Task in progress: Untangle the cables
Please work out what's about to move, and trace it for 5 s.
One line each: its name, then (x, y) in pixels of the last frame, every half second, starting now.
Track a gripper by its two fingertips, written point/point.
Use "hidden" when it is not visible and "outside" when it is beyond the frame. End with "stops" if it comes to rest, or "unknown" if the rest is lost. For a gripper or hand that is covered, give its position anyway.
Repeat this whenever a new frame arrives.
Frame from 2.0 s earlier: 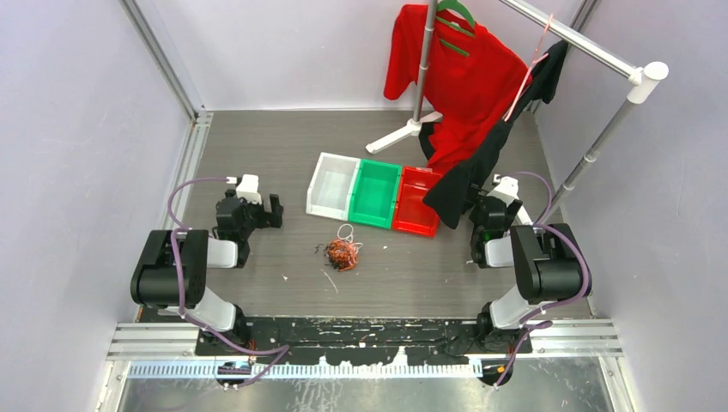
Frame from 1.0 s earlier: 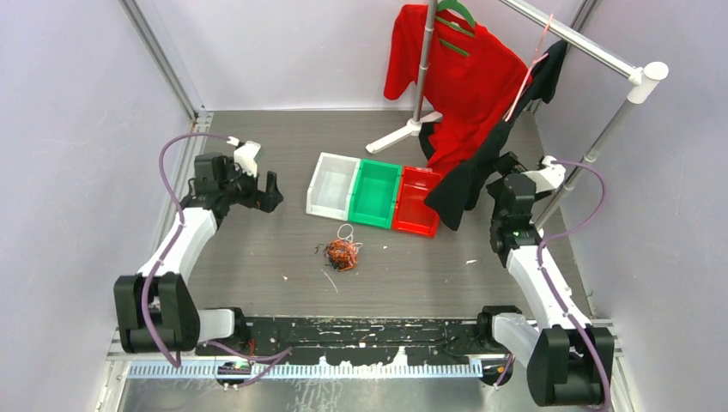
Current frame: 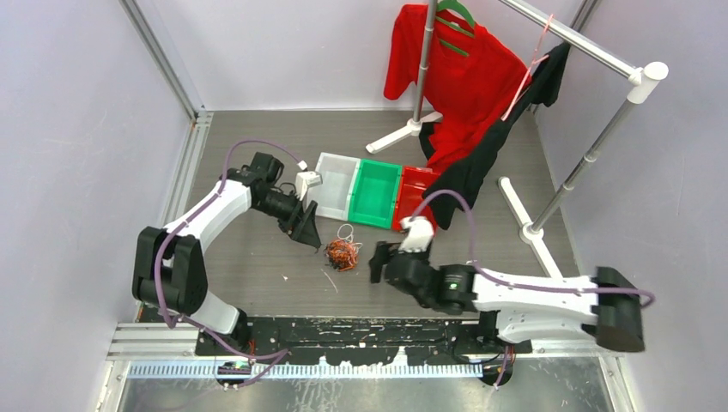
orange and white tangled cable bundle: (342, 252) (342, 252) (341, 254) (344, 255) (342, 263) (337, 262) (333, 255) (328, 251) (320, 245) (327, 259) (334, 259)
thin black cable: (336, 254) (336, 254) (334, 255) (337, 255) (336, 262) (332, 260) (329, 252) (325, 248) (317, 237) (319, 227) (310, 208)
robot's left gripper: (312, 235)/(321, 244) (309, 235)/(317, 244) (304, 231)/(313, 241) (306, 234)/(313, 242) (316, 244)/(318, 251) (319, 245)/(319, 246) (316, 227)/(316, 227) (314, 217)/(315, 217) (313, 200)/(313, 200) (295, 166)/(295, 167) (243, 107)/(244, 108)
robot's right gripper: (372, 260)/(403, 258) (340, 240)/(357, 237) (337, 253)/(347, 250) (336, 250)/(336, 250) (327, 250)/(327, 250) (324, 245)/(324, 244) (329, 234)/(346, 229) (317, 229)/(337, 222) (308, 224)/(323, 218) (323, 243)/(337, 239) (332, 248)/(343, 246)

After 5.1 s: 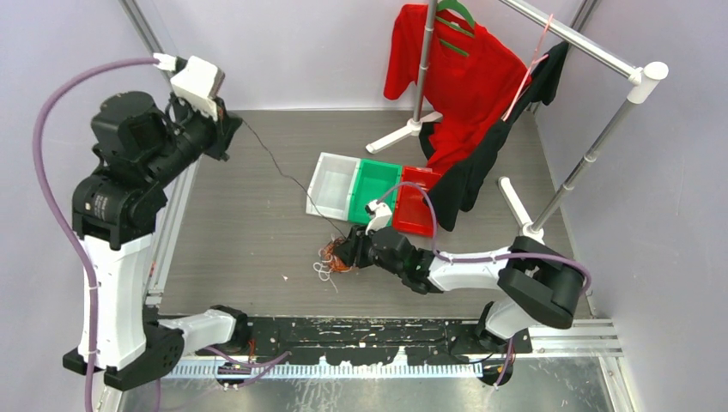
orange and white tangled cable bundle: (336, 257) (334, 263) (332, 265) (331, 265) (329, 266) (317, 260) (310, 258) (311, 260) (311, 261) (312, 263) (302, 260)
thin black cable: (307, 203) (312, 240) (312, 256) (311, 265) (310, 274) (303, 268) (295, 263) (293, 254) (293, 240) (293, 225) (277, 202)
robot's left gripper: (240, 116)/(241, 117) (269, 224)/(271, 225) (266, 232)/(279, 242) (304, 236)/(318, 248) (318, 249)/(321, 252) (304, 241)/(304, 242) (296, 232)/(296, 232) (298, 234)/(298, 235) (299, 213)/(299, 214) (288, 177)/(288, 178) (238, 111)/(238, 112)
robot's right gripper: (335, 249)/(346, 247) (333, 250)/(346, 247) (339, 264)/(353, 260) (330, 254)/(333, 253) (325, 251)/(326, 251) (328, 242)/(328, 242) (327, 236)/(346, 226) (296, 237)/(312, 223) (296, 238)/(313, 226) (318, 253)/(336, 243) (324, 251)/(336, 246)

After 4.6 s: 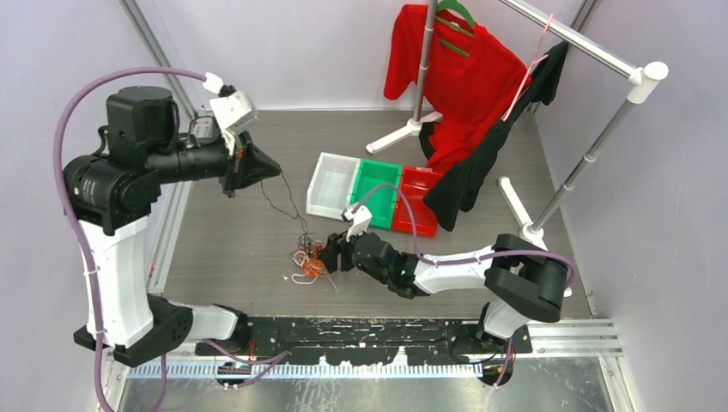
orange and white tangled cable bundle: (312, 263) (299, 259) (287, 255) (274, 252) (281, 253) (290, 254) (312, 255) stops
thin black cable: (293, 221) (272, 196) (250, 171) (228, 146) (221, 92) (208, 61) (161, 140) (275, 135) (290, 153) (301, 154) (315, 147)
robot's left gripper: (281, 168)/(281, 169) (219, 87)/(220, 88) (128, 3)/(130, 4) outside/(150, 0) outside outside outside (254, 83)/(255, 84) (279, 80)/(280, 81) (287, 84)/(288, 85) (296, 70)/(297, 71)
robot's right gripper: (318, 252)/(336, 243) (329, 250)/(339, 246) (343, 244)/(351, 242) (269, 233)/(290, 212) (241, 230)/(258, 213) (286, 252)/(302, 243) (299, 251)/(321, 237) (299, 192)/(321, 178) (293, 169)/(313, 161) (298, 158)/(315, 154) (325, 162)/(341, 160)

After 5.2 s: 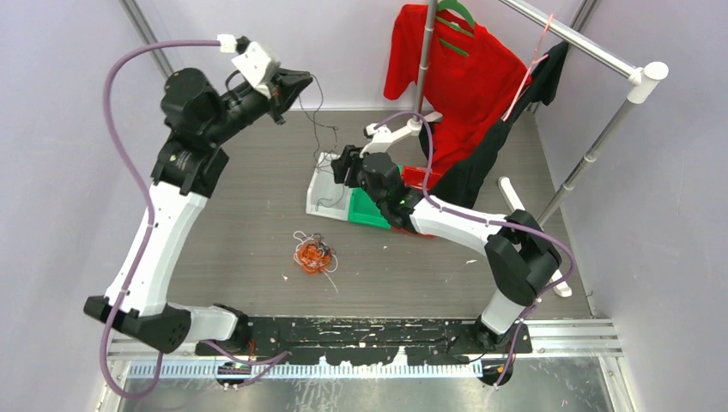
thin black cable: (323, 154) (325, 165) (327, 176) (330, 184) stops
robot's left gripper: (311, 75)/(311, 76) (316, 85)/(317, 85) (322, 127)/(323, 128) (338, 143)/(339, 143) (339, 154)/(339, 155) (337, 185)/(338, 185) (338, 149)/(347, 172) (328, 140)/(339, 167) (321, 189)/(323, 197) (328, 179)/(328, 180) (328, 175)/(335, 193)
robot's right gripper: (333, 163)/(350, 162) (348, 168)/(368, 168) (377, 161)/(394, 165) (383, 169)/(398, 173) (385, 170)/(400, 174) (388, 171)/(403, 176) (386, 172)/(401, 178) (381, 175)/(396, 180) (377, 175)/(390, 179) (384, 181)/(396, 184) (384, 176)/(398, 179)

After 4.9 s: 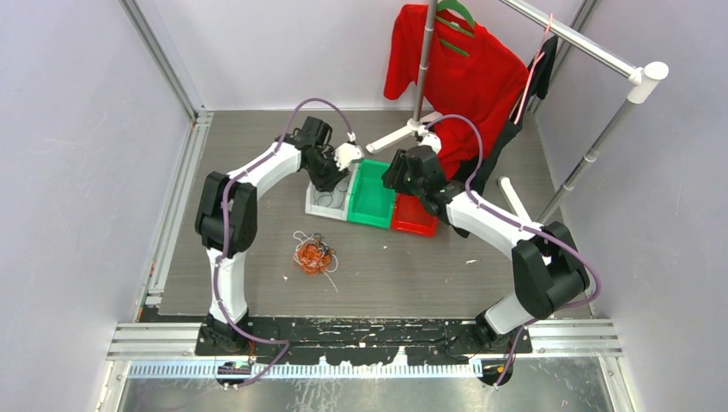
robot's left gripper: (329, 181)/(333, 190) (317, 159)/(330, 184) (266, 195)/(286, 216) (275, 213)/(295, 230) (303, 248)/(312, 258) (308, 252)/(312, 256) (308, 253)/(308, 253) (299, 243)/(305, 251) (306, 255)/(307, 256) (303, 247)/(303, 248) (297, 231)/(298, 232)
robot's right gripper: (384, 177)/(398, 180) (391, 183)/(410, 187) (387, 191)/(408, 195) (373, 189)/(402, 197) (365, 211)/(378, 210) (362, 212)/(382, 211) (361, 211)/(382, 209) (343, 220)/(367, 211) (360, 231)/(384, 226) (335, 233)/(359, 227) (304, 251)/(324, 234)

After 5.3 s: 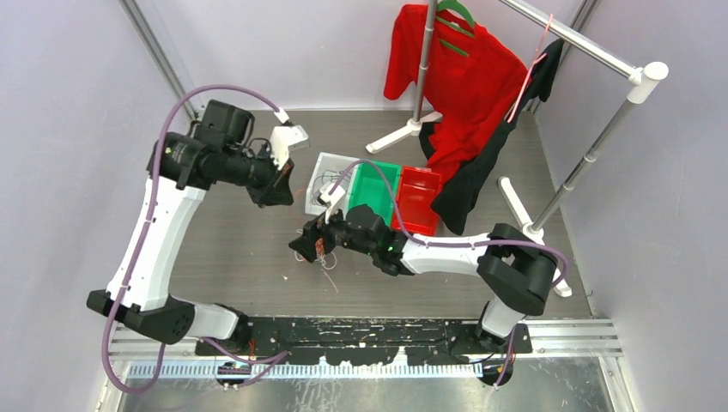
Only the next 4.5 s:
orange and white tangled cable bundle: (315, 247) (286, 247) (295, 224) (301, 235) (284, 262) (283, 260) (298, 255) (323, 250) (313, 251) (308, 252)
robot's left gripper: (293, 200)/(294, 201) (284, 167)/(284, 167) (267, 130)/(268, 131) (260, 151)/(261, 151) (267, 194)/(268, 194) (260, 190)/(261, 191) (249, 185)/(250, 186) (248, 221)/(259, 238) (285, 237)/(292, 251) (292, 250)/(292, 251)
robot's right gripper: (290, 244)/(309, 224) (287, 246)/(301, 233) (300, 258)/(312, 248) (323, 261)/(330, 257) (310, 247)/(327, 232) (277, 260)/(287, 245) (304, 247)/(304, 247) (331, 248)/(331, 248) (307, 240)/(307, 240) (305, 244)/(305, 243)

